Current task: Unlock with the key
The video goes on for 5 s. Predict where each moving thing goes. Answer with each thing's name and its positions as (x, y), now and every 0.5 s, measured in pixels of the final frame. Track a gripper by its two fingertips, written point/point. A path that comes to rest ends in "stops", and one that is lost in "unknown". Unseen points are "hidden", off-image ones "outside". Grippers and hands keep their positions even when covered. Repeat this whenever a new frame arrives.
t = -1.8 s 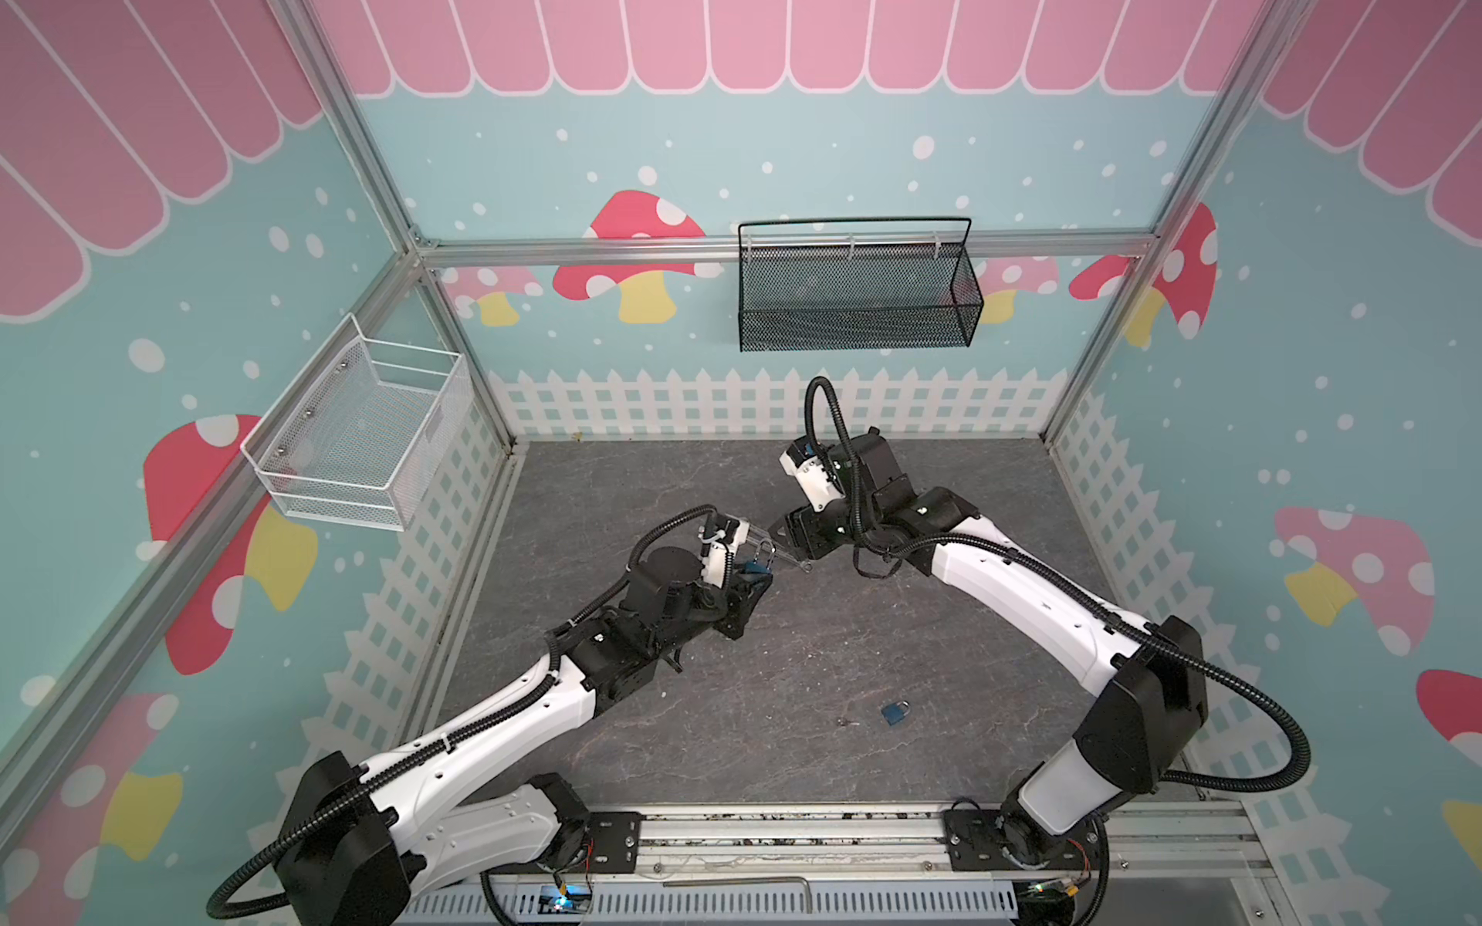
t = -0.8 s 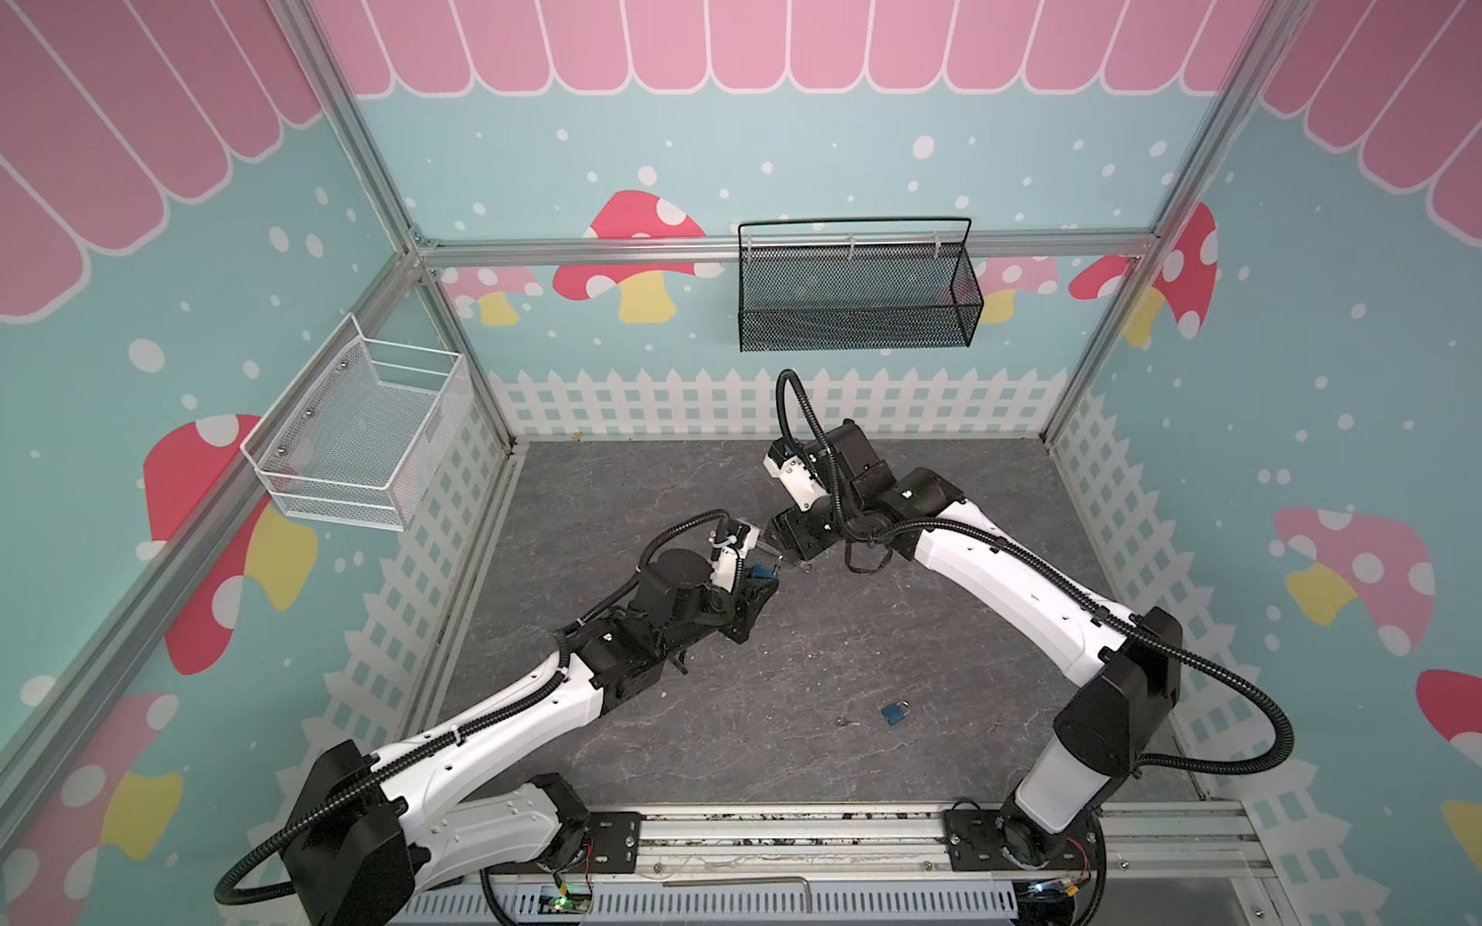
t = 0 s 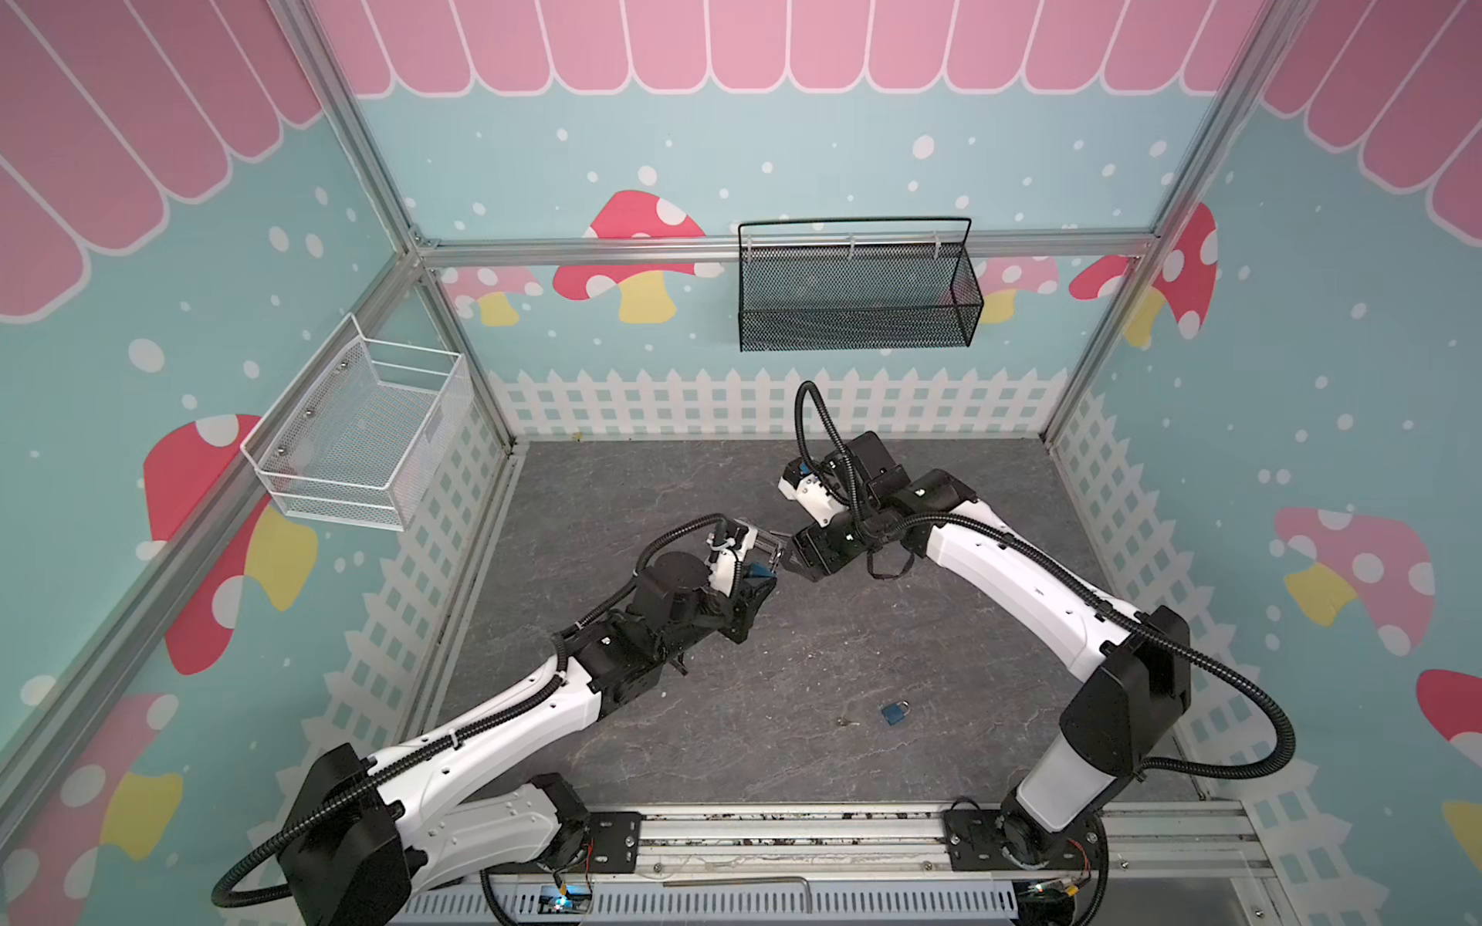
blue padlock: (757, 572) (762, 574) (764, 576) (766, 578) hidden hidden hidden hidden hidden (769, 623) (769, 623)
robot's left gripper: (755, 570)/(771, 580) (761, 576)/(776, 586) (762, 576)/(777, 586) (763, 580)/(778, 591) (768, 570)/(782, 581) (767, 573)/(783, 581) (769, 607)/(785, 610) (770, 618)/(786, 619) (760, 621)/(780, 623) (753, 592)/(779, 591) (727, 588)/(751, 585)
robot's right gripper: (786, 563)/(817, 542) (787, 535)/(818, 515) (783, 546)/(813, 526) (796, 556)/(825, 536) (808, 568)/(836, 550) (843, 564)/(877, 551) (863, 577)/(901, 570) (860, 584)/(897, 577) (857, 587)/(893, 580) (843, 611)/(878, 602) (825, 693)/(862, 687)

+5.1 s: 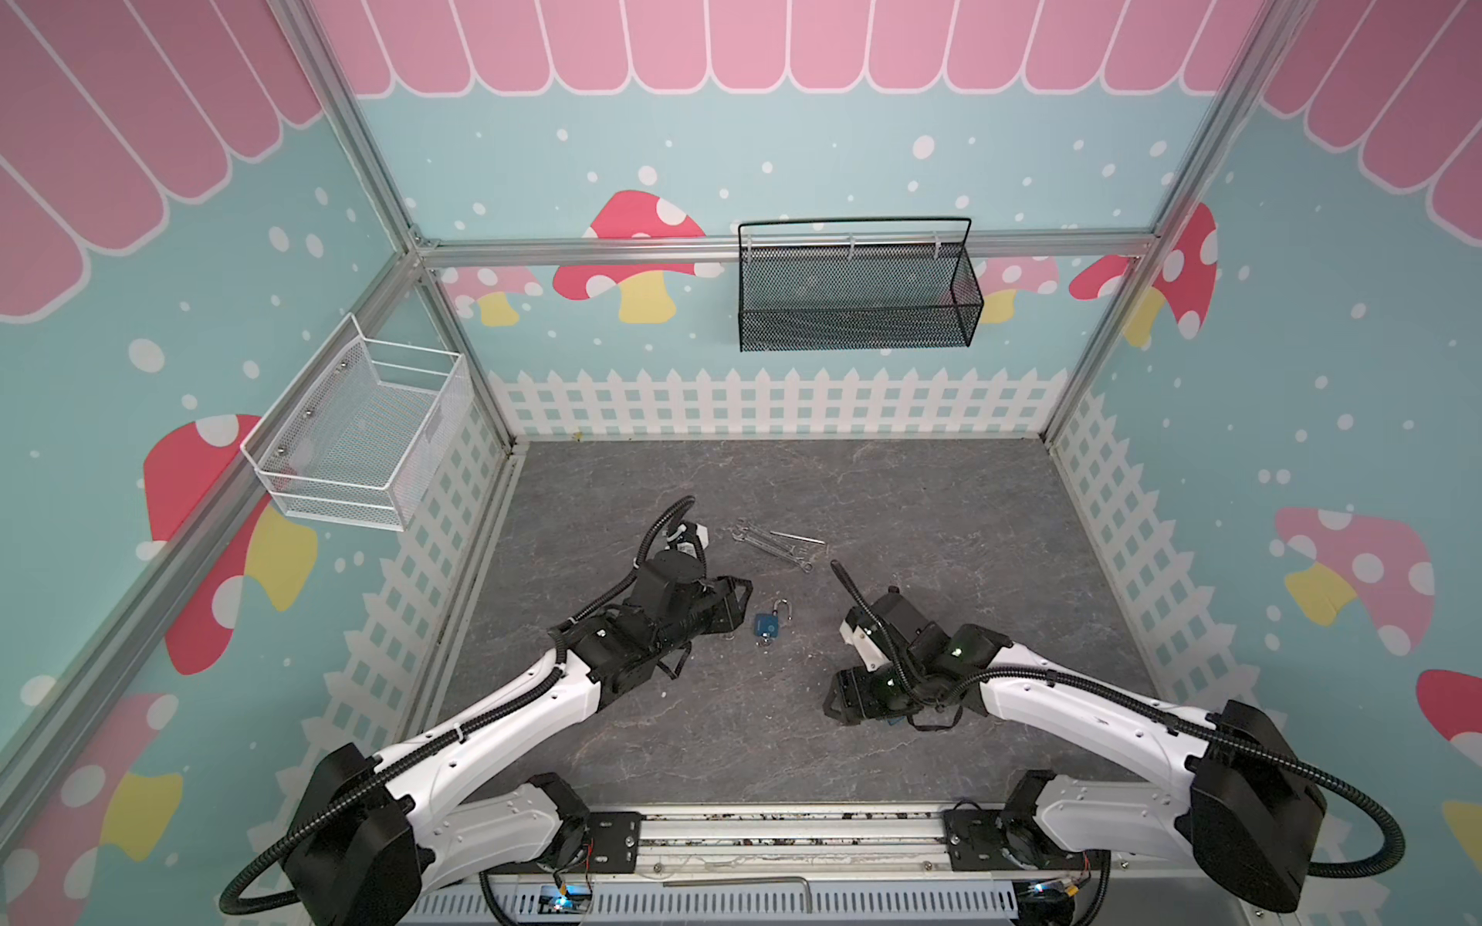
robot's left gripper: (725, 589)/(750, 586) (727, 591)/(750, 588) (721, 587)/(745, 583) (705, 585)/(728, 579) (706, 581)/(728, 574) (713, 585)/(734, 576) (715, 584)/(736, 576) (718, 586)/(738, 576) (729, 590)/(741, 574) (750, 583)/(751, 554) (764, 567)/(758, 535)
robot's right gripper: (827, 710)/(864, 704) (817, 742)/(854, 737) (805, 730)/(844, 722) (785, 708)/(820, 689) (799, 712)/(827, 692) (812, 712)/(827, 700) (822, 708)/(826, 705) (825, 696)/(825, 696) (817, 649)/(817, 648) (777, 582)/(778, 581) (759, 571)/(760, 570)

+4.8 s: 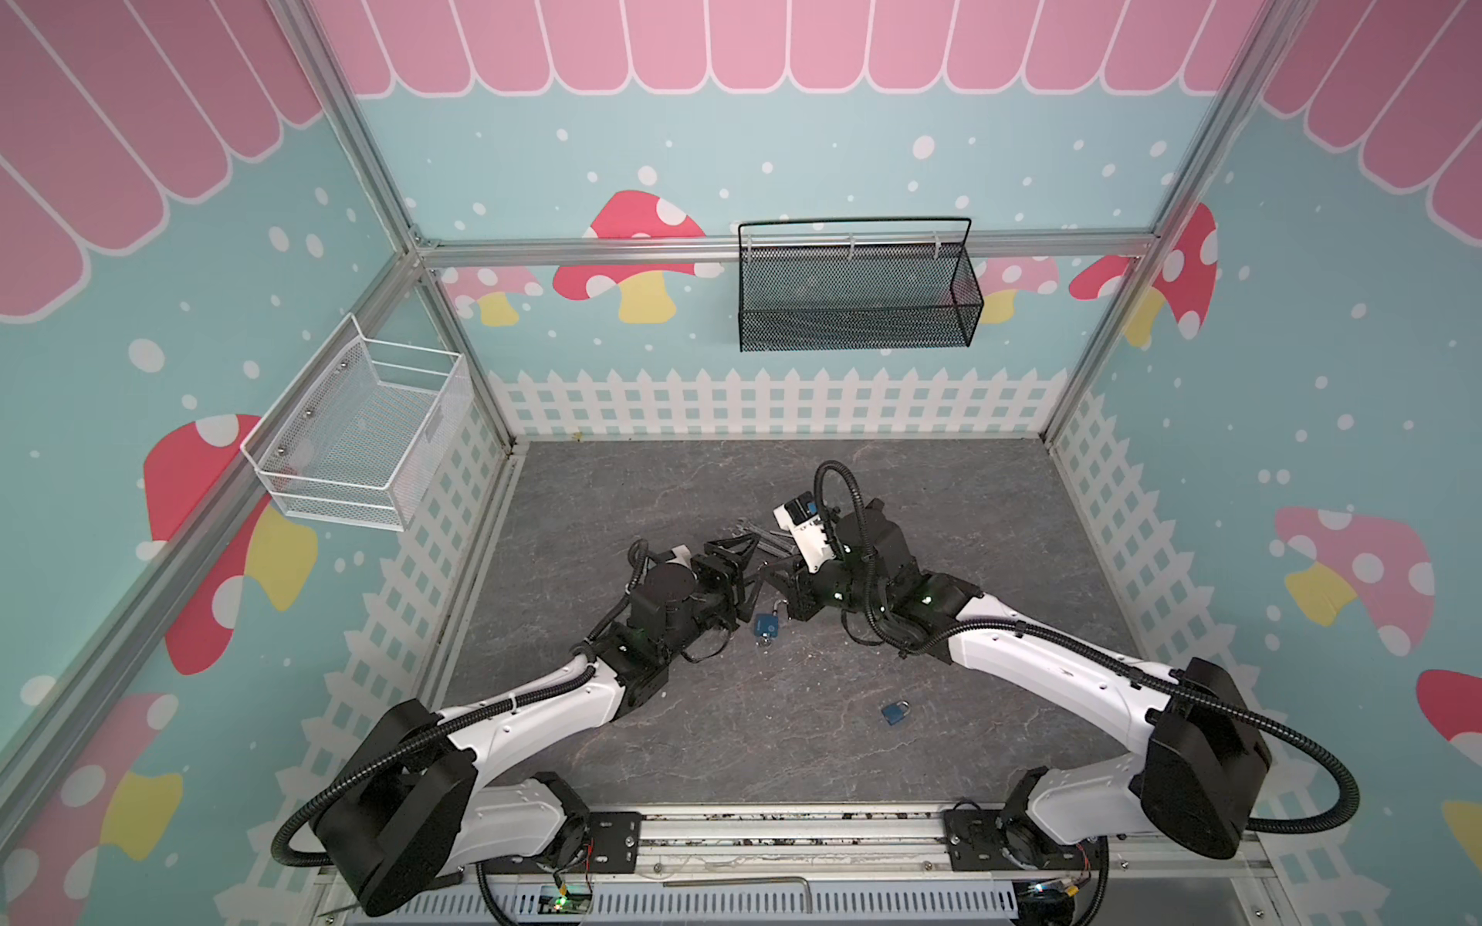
robot's left gripper: (762, 574)/(759, 538) (760, 562)/(755, 535) (756, 549)/(755, 544) (756, 547)/(756, 547) (767, 521)/(767, 521) (808, 506)/(808, 506) (817, 504)/(817, 504) (817, 505)/(817, 505) (821, 501)/(821, 501) (820, 501)/(820, 501) (791, 503)/(798, 500)
robot's right gripper: (762, 571)/(763, 571) (759, 570)/(760, 569) (762, 568)/(762, 568) (762, 567)/(764, 566) (784, 552)/(797, 543) (802, 547)/(809, 545) (804, 534)/(808, 532) (811, 526)/(813, 525) (812, 526)/(812, 526) (813, 526)/(813, 526) (810, 538)/(810, 538)

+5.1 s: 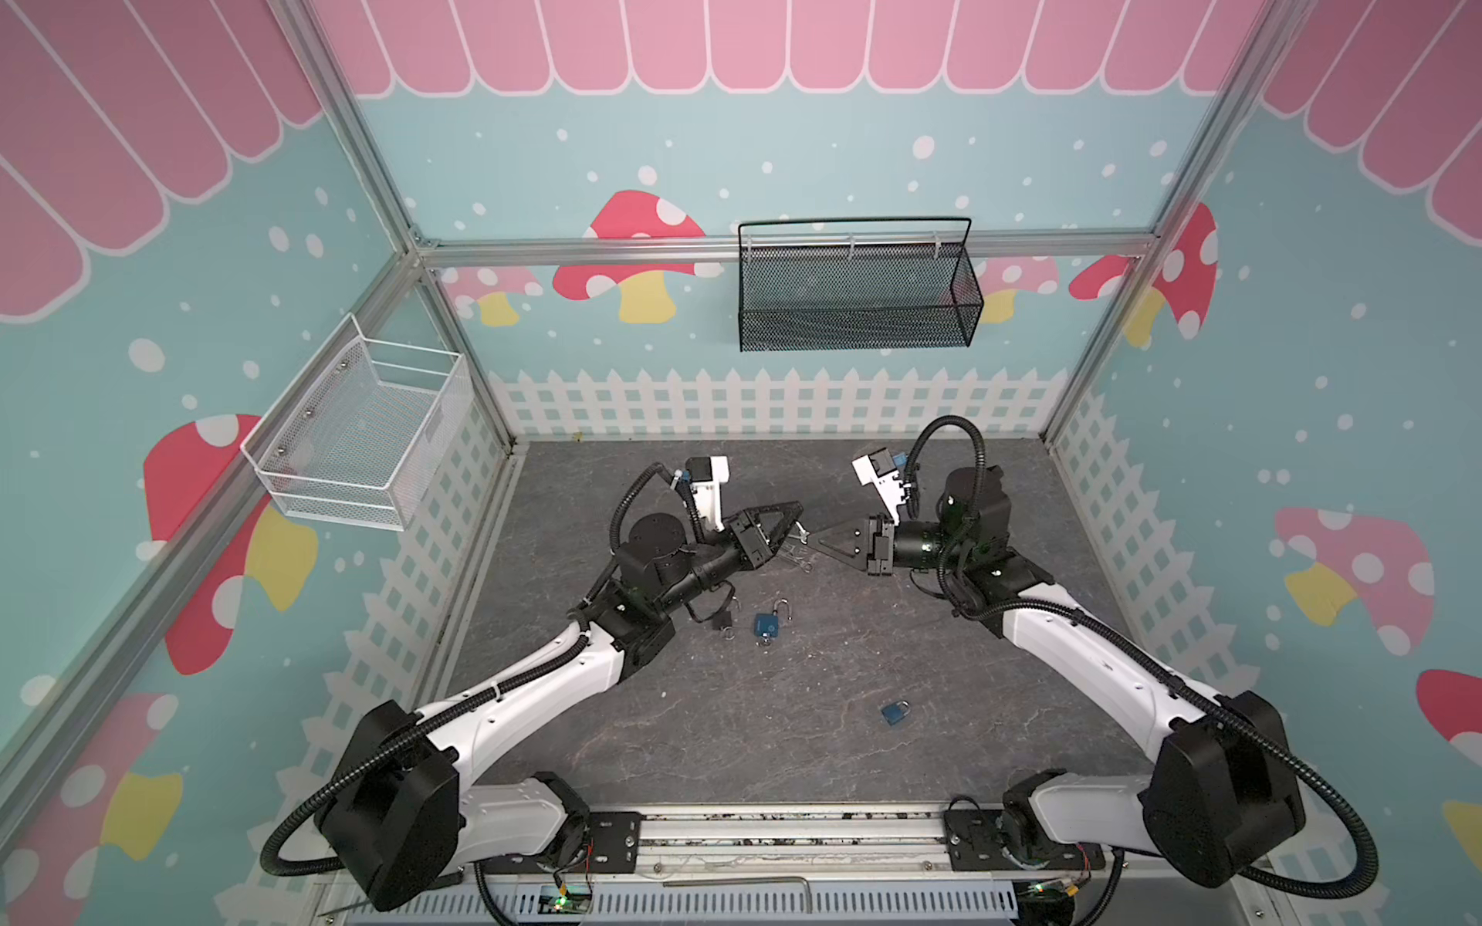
robot's left gripper: (792, 510)/(800, 508) (803, 520)/(806, 519) (806, 521)/(806, 521) (808, 519)/(808, 519) (809, 517)/(809, 517) (810, 516)/(810, 516) (808, 514)/(808, 514) (790, 522)/(804, 522) (830, 602)/(856, 612) (878, 680)/(904, 705) (886, 698)/(907, 728)
robot's right gripper: (808, 539)/(808, 538) (806, 543)/(807, 543) (806, 542)/(807, 541) (804, 536)/(805, 534) (804, 538)/(804, 535) (803, 537)/(804, 535) (803, 535)/(803, 535) (816, 537)/(816, 537) (866, 590)/(866, 590) (897, 595)/(898, 596) (910, 593)/(910, 593)

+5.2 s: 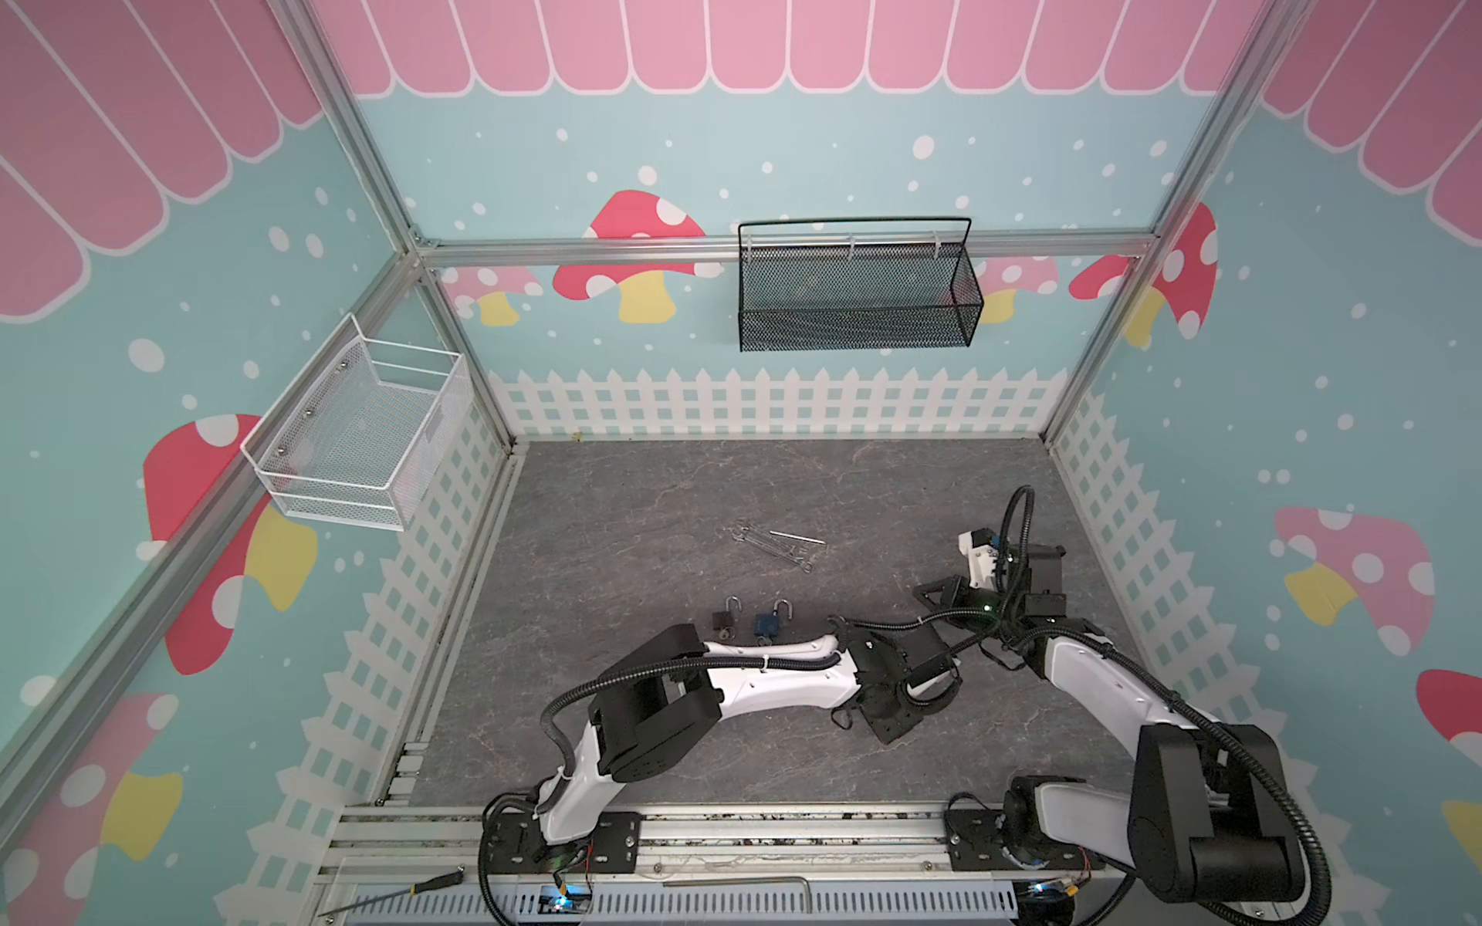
robot's left gripper: (884, 700)/(903, 726) (887, 702)/(901, 725) (888, 703)/(901, 723) (893, 707)/(900, 718) (892, 705)/(898, 714) (866, 649)/(875, 655) (806, 589)/(814, 585) (805, 577)/(811, 571) (792, 577)/(798, 571) stops
robot's right gripper: (916, 592)/(917, 592) (926, 595)/(927, 595) (927, 597)/(928, 597) (927, 598)/(928, 598) (928, 596)/(928, 597) (929, 589)/(930, 590) (876, 598)/(877, 598) (824, 621)/(826, 620) (815, 614)/(816, 614) (802, 601)/(803, 601) (799, 599)/(800, 599)

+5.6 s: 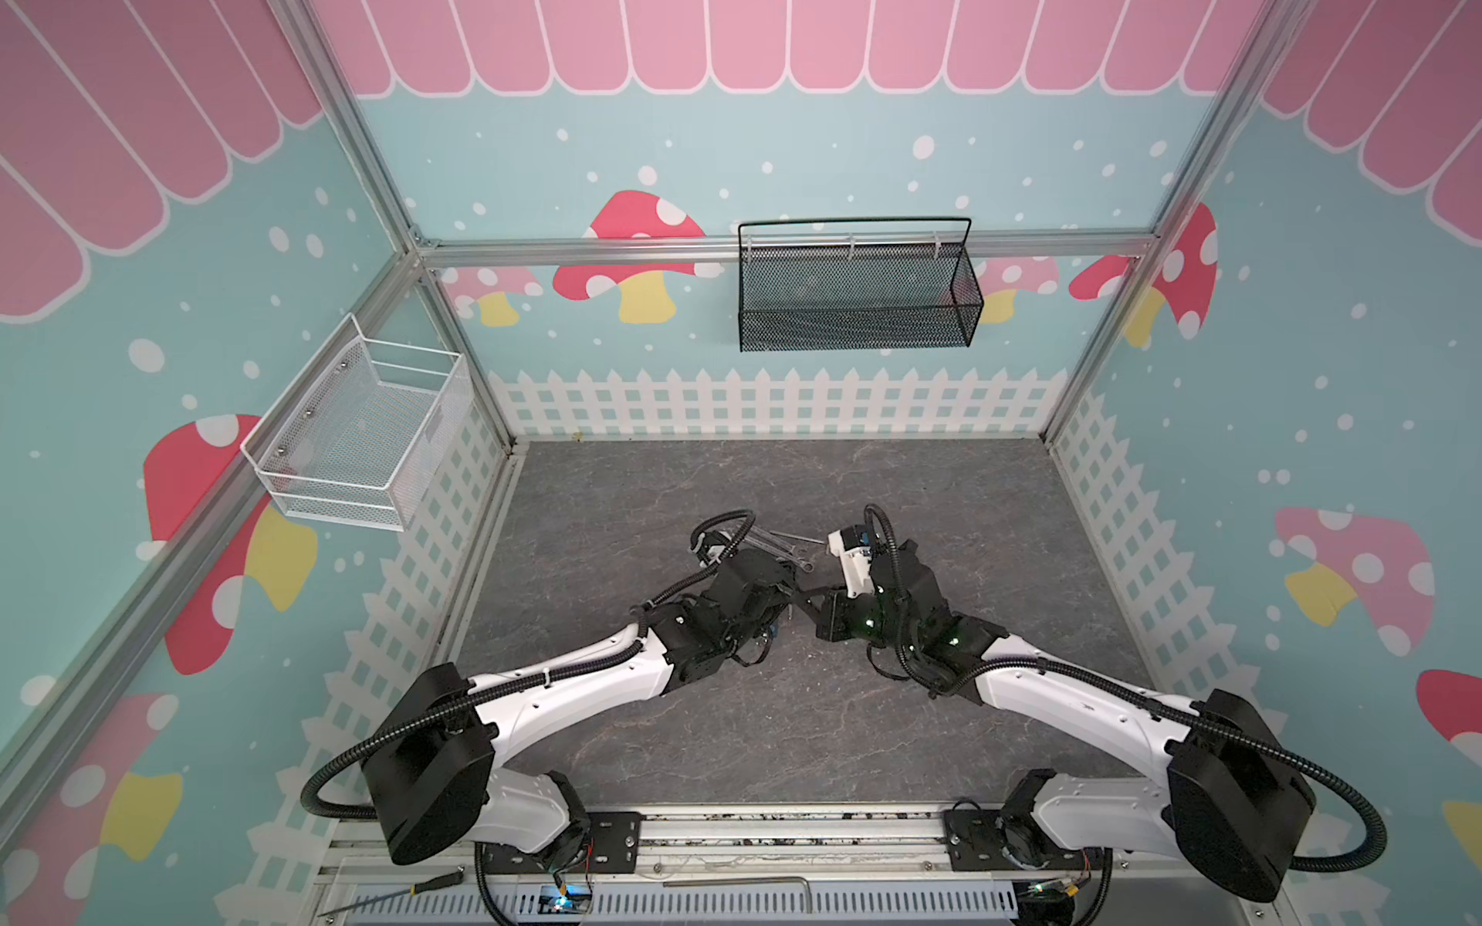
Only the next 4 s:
robot's left gripper: (787, 575)/(792, 569) (785, 571)/(791, 565) (785, 568)/(790, 562) (787, 567)/(793, 560) (786, 567)/(791, 561) (785, 571)/(790, 564) (778, 561)/(785, 555) (778, 557)/(785, 552) (758, 555)/(764, 548)

